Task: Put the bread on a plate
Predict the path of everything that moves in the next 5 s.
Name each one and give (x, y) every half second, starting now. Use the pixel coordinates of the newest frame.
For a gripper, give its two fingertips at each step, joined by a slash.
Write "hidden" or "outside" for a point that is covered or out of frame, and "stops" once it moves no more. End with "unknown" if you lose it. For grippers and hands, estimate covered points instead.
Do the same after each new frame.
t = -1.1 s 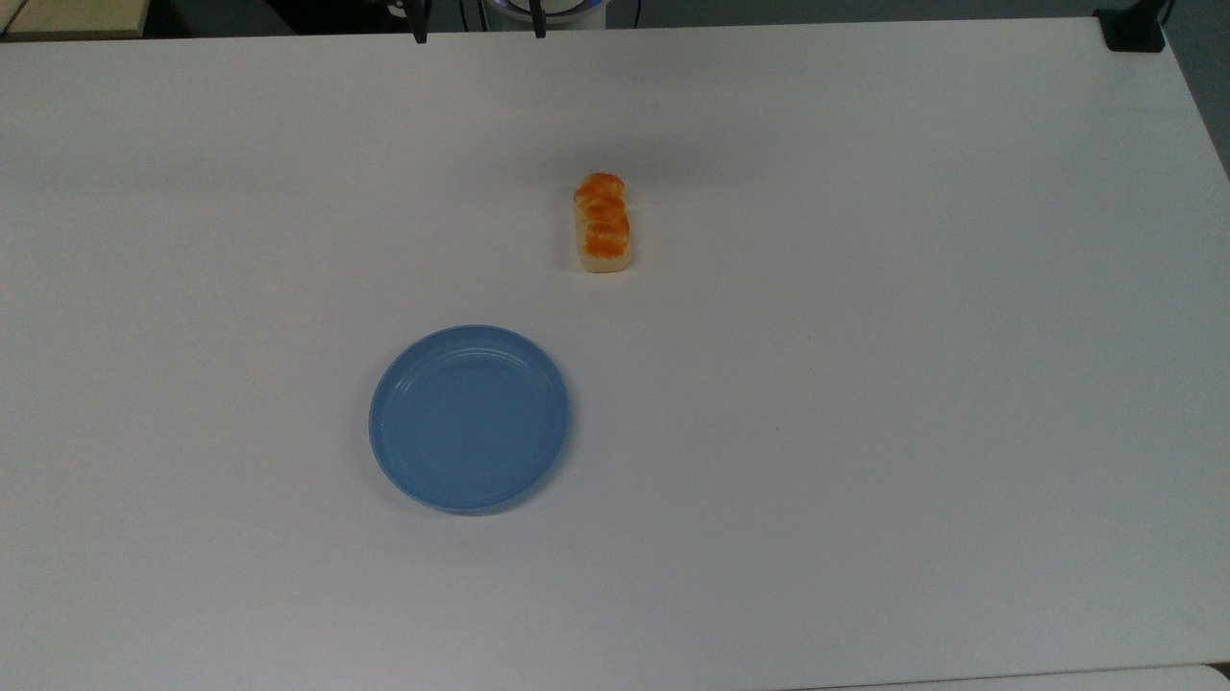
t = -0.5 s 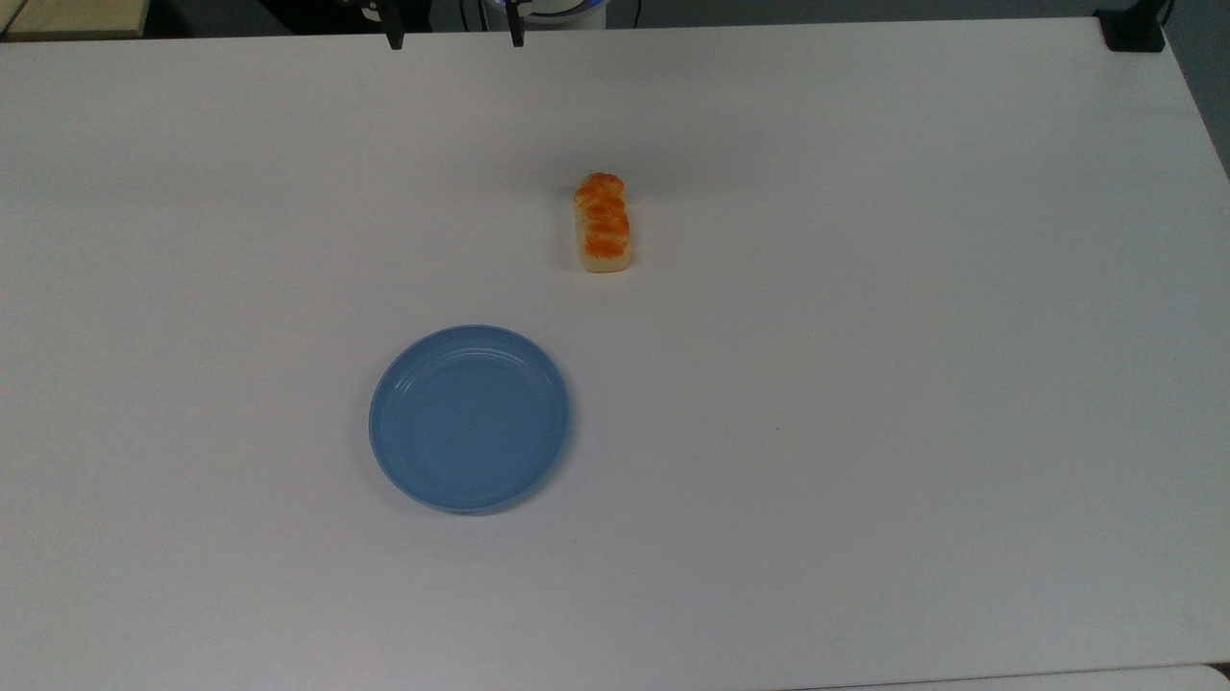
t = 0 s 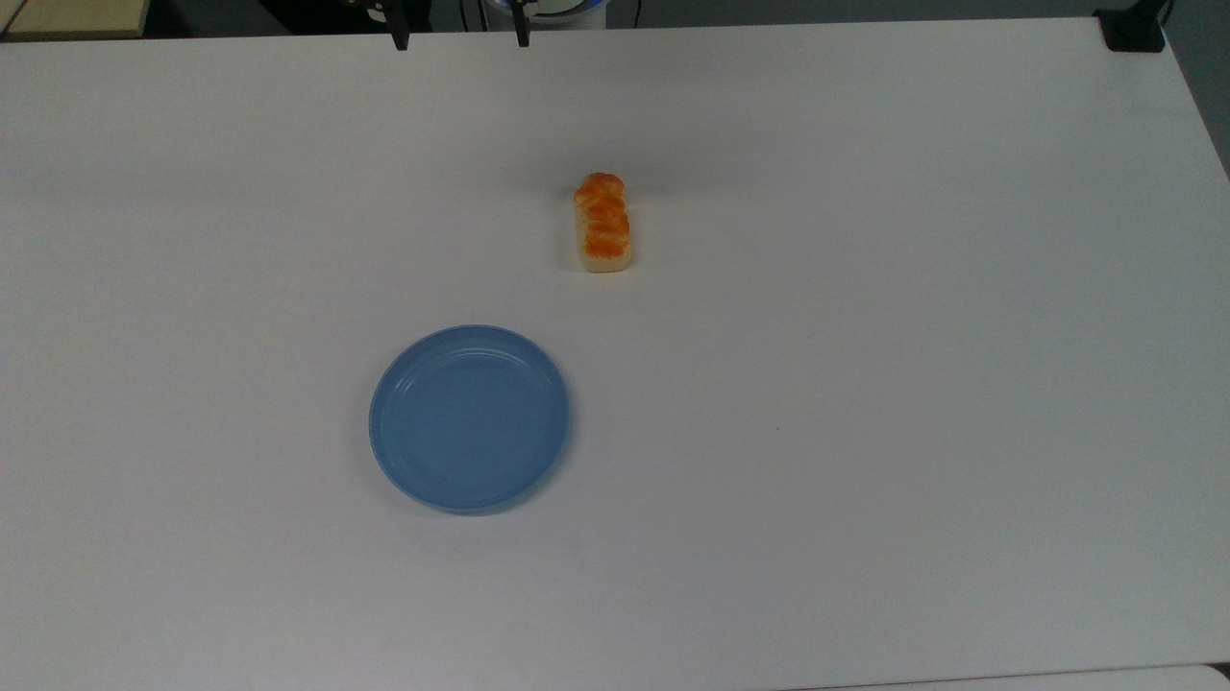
golden bread roll: (603, 223) (603, 223) (603, 223) (603, 223) (603, 223) (603, 223) (603, 223) (603, 223) (603, 225) (596, 240) (530, 298)
black two-finger gripper: (402, 48)/(523, 44) (418, 55)/(540, 50) (429, 61)/(547, 54) (436, 67)/(552, 60) (435, 73)/(548, 60) (497, 131)/(597, 112) (544, 187)/(633, 173) (552, 217)/(633, 209) (565, 228)/(626, 220) (571, 239)/(617, 234) (505, 291)/(556, 295)

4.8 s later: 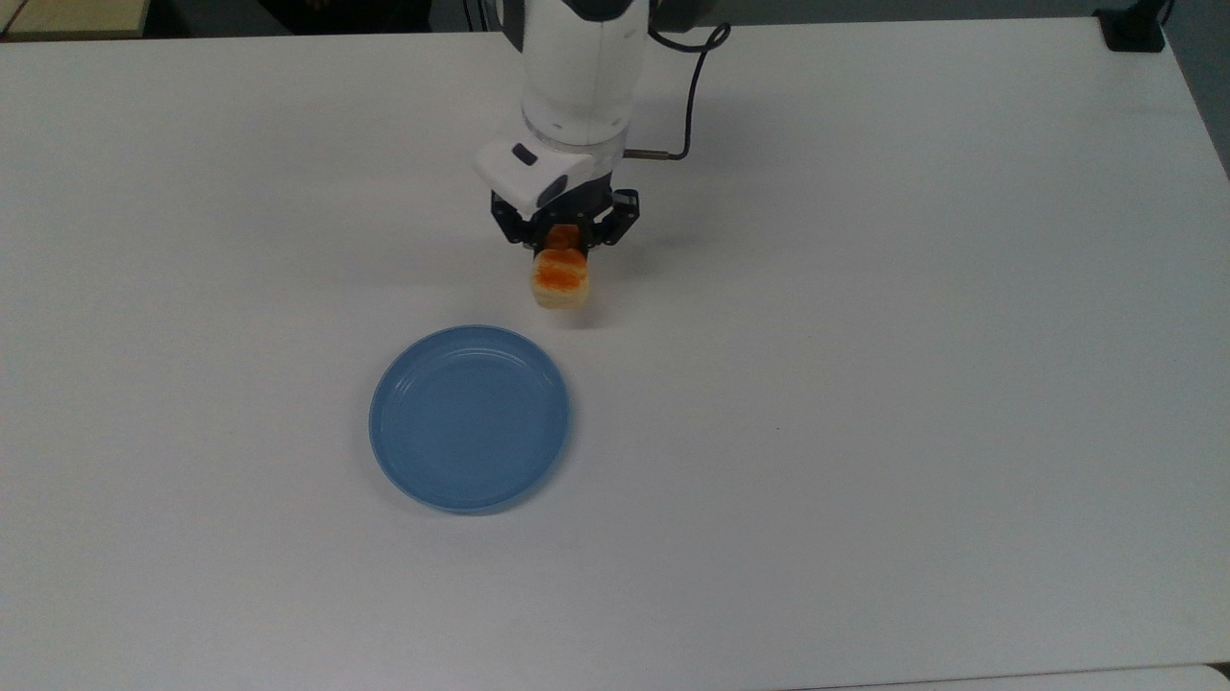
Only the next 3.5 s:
golden bread roll: (561, 261) (472, 369) (471, 407) (473, 414) stops
black two-finger gripper: (536, 255)/(586, 255) (447, 358)/(498, 371) (446, 393)/(499, 410) (428, 393)/(510, 411) (400, 302)/(503, 323) (398, 68)/(515, 88) outside outside

